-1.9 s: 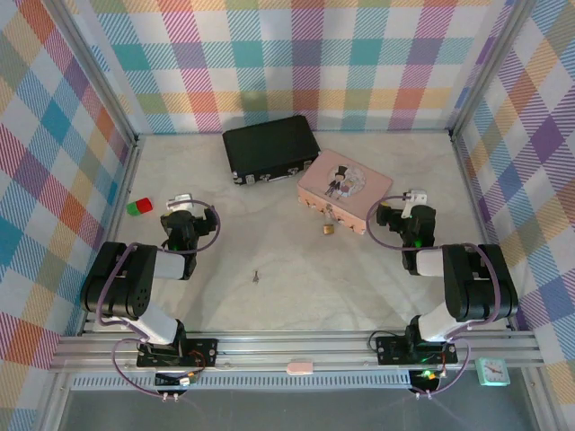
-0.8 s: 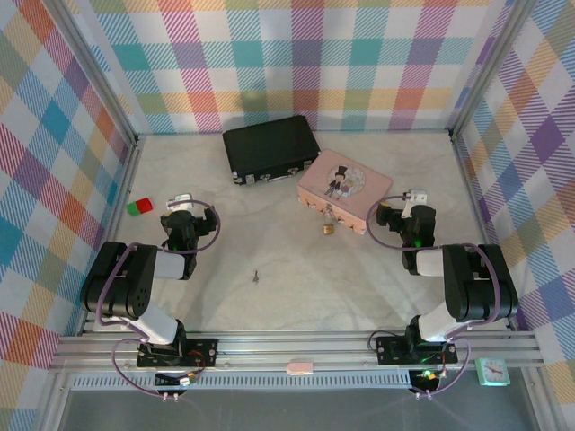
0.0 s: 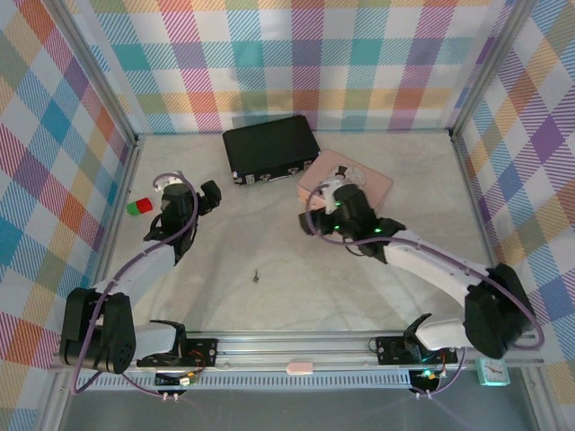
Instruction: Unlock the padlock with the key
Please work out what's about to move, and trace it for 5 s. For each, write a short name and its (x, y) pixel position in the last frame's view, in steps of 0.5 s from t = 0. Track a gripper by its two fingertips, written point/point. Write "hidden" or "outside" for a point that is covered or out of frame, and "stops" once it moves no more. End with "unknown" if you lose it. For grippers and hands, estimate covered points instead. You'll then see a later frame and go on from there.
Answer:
robot's left gripper: (182, 200)/(210, 186) (174, 219)/(199, 200) (166, 225)/(189, 203) (166, 223)/(189, 202) (174, 224)/(195, 202) (172, 228)/(194, 206) (170, 228)/(191, 205) (185, 224)/(203, 202) (247, 228)/(258, 205) (289, 232)/(287, 207) (291, 224)/(286, 200)
robot's right gripper: (303, 216)/(327, 207) (252, 278)/(267, 267) (252, 284)/(262, 276) (262, 279)/(262, 279) (260, 279)/(272, 271) (249, 282)/(264, 272) (260, 279)/(263, 276) (277, 268)/(277, 268) (290, 232)/(290, 232) (284, 222)/(284, 222) (285, 225)/(285, 225)

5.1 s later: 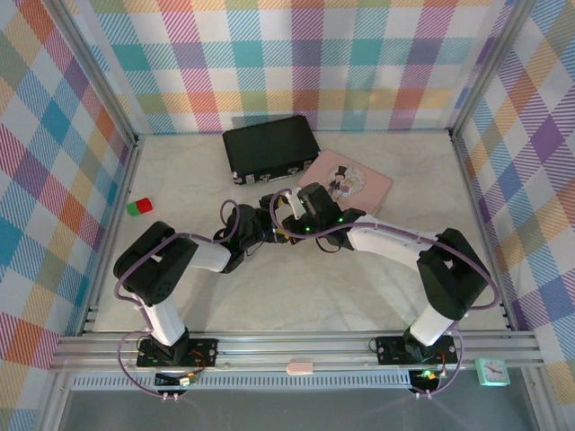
small metal key: hidden hidden hidden hidden (290, 200) (288, 198) (288, 194) (286, 183) (288, 187) (293, 192) (301, 196)
robot's left gripper: (291, 224)/(286, 200) (289, 215)/(287, 207) (290, 206)/(290, 205) (290, 182)/(290, 181) (292, 178)/(293, 178) (294, 178)/(294, 177) (295, 179)/(295, 178) (284, 184)/(292, 175) (270, 192)/(282, 184) (278, 193)/(290, 187) (296, 194)/(304, 192)
robot's right gripper: (285, 225)/(285, 224) (288, 227)/(288, 227) (292, 218)/(301, 215) (301, 206)/(308, 206) (293, 202)/(296, 202) (290, 202)/(292, 202) (289, 199)/(290, 199) (290, 204)/(290, 204) (299, 210)/(299, 210) stops

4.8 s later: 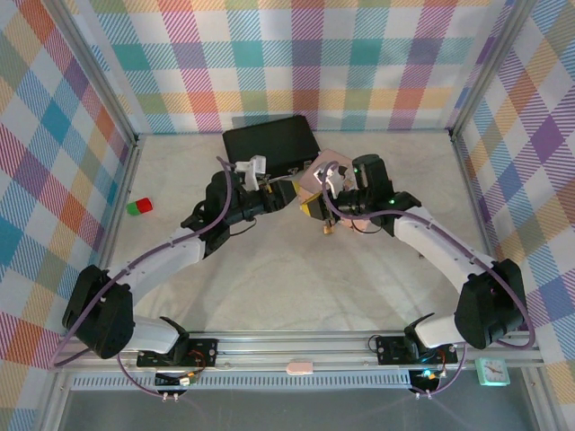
robot's left gripper: (290, 190)/(299, 187) (302, 194)/(306, 193) (303, 192)/(304, 192) (298, 187)/(298, 187) (297, 185)/(298, 185) (295, 186)/(295, 186) (293, 184)/(293, 184) (291, 183)/(292, 183) (276, 184)/(285, 178) (290, 194)/(296, 193) (296, 197)/(297, 197)
robot's right gripper: (303, 207)/(303, 207) (302, 208)/(302, 208) (301, 206)/(305, 201) (305, 211)/(311, 207) (297, 198)/(301, 196) (296, 195)/(299, 194) (296, 197)/(298, 196) (296, 197)/(296, 197) (298, 202)/(299, 202) stops

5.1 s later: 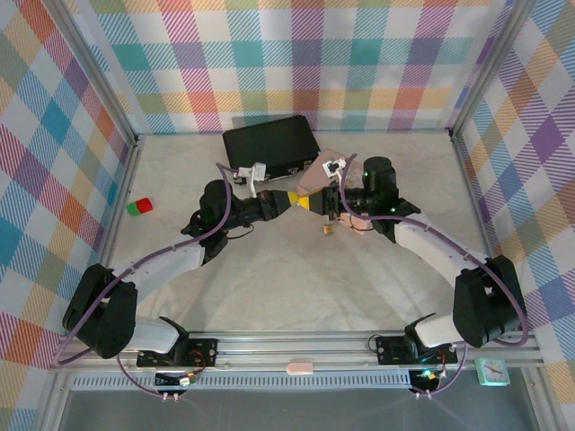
small metal key: (297, 199) (298, 199) (299, 199) (299, 198) (319, 207) (347, 220) hidden hidden hidden hidden (348, 230)
brass padlock: (329, 225) (329, 225) (329, 225) (329, 225) (329, 225) (329, 225) hidden hidden hidden hidden (343, 216)
robot's left gripper: (297, 196)/(297, 196) (298, 191)/(298, 191) (300, 190)/(300, 190) (288, 190)/(296, 185) (277, 202)/(290, 193) (310, 222)/(328, 218) (324, 226)/(338, 225) (330, 225)/(336, 225) (336, 226)/(337, 226) (342, 220)/(343, 220) (344, 217)/(345, 215)
robot's right gripper: (300, 201)/(300, 201) (301, 202)/(303, 200) (301, 195)/(302, 195) (304, 200)/(304, 200) (322, 206)/(322, 206) (357, 221)/(357, 221) (368, 218)/(368, 218) (368, 219)/(368, 219) (366, 221)/(366, 221) (353, 237)/(353, 237) (352, 233)/(353, 233)

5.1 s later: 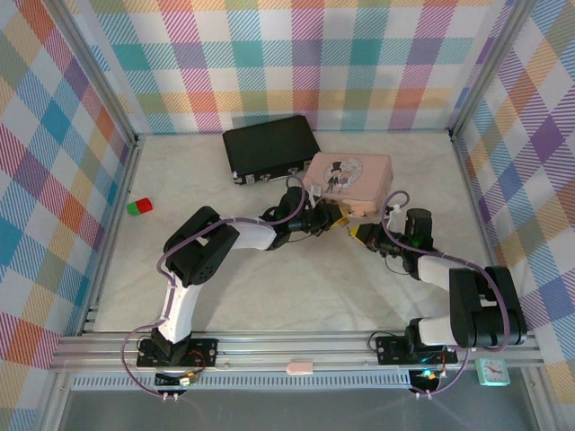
small metal key: (348, 229) (347, 226) (346, 224) (345, 224) (346, 224) (354, 224) (358, 223) (355, 220) (353, 217) (351, 215) (347, 213)
robot's right gripper: (352, 231)/(352, 231) (351, 229)/(351, 229) (351, 228)/(351, 228) (352, 224)/(352, 224) (348, 231)/(348, 231) (355, 226)/(355, 226) (360, 228)/(360, 228) (358, 222)/(358, 222) (358, 219)/(358, 219) (356, 218)/(356, 218) (353, 214)/(353, 214)

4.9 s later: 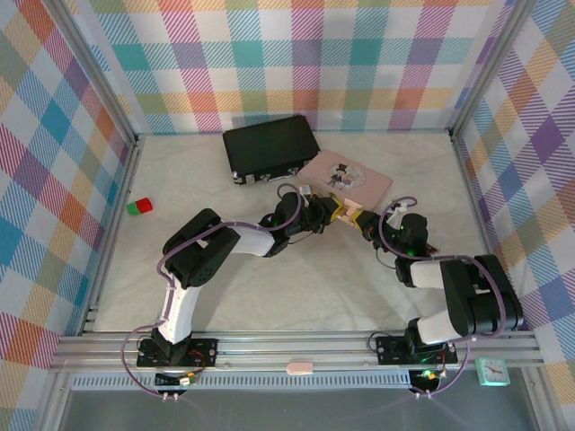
small metal key: (348, 213) (346, 211) (347, 212) hidden hidden hidden (333, 198) (334, 191) (336, 192) (347, 185) (331, 194)
brass padlock: (338, 210) (336, 210) (340, 214) (342, 220) (332, 233) (325, 242) stops
pink illustrated case: (344, 186) (343, 185) (342, 184) (345, 189) (335, 198) (332, 202) stops
robot's left gripper: (341, 207)/(342, 205) (339, 206)/(339, 204) (344, 212)/(344, 211) (349, 217)/(349, 216) (331, 233)/(332, 232) (322, 243)/(330, 234) (322, 218)/(328, 210) (329, 208)/(332, 202) (331, 199)/(331, 199) (319, 191)/(319, 190) (314, 200)/(314, 200)
robot's right gripper: (353, 215)/(353, 215) (351, 212)/(351, 212) (350, 213)/(350, 213) (356, 218)/(356, 218) (356, 232)/(356, 232) (352, 213)/(352, 213) (337, 202)/(338, 202) (337, 194)/(337, 194) (339, 195)/(339, 195) (349, 187)/(354, 192) (340, 192)/(342, 193)

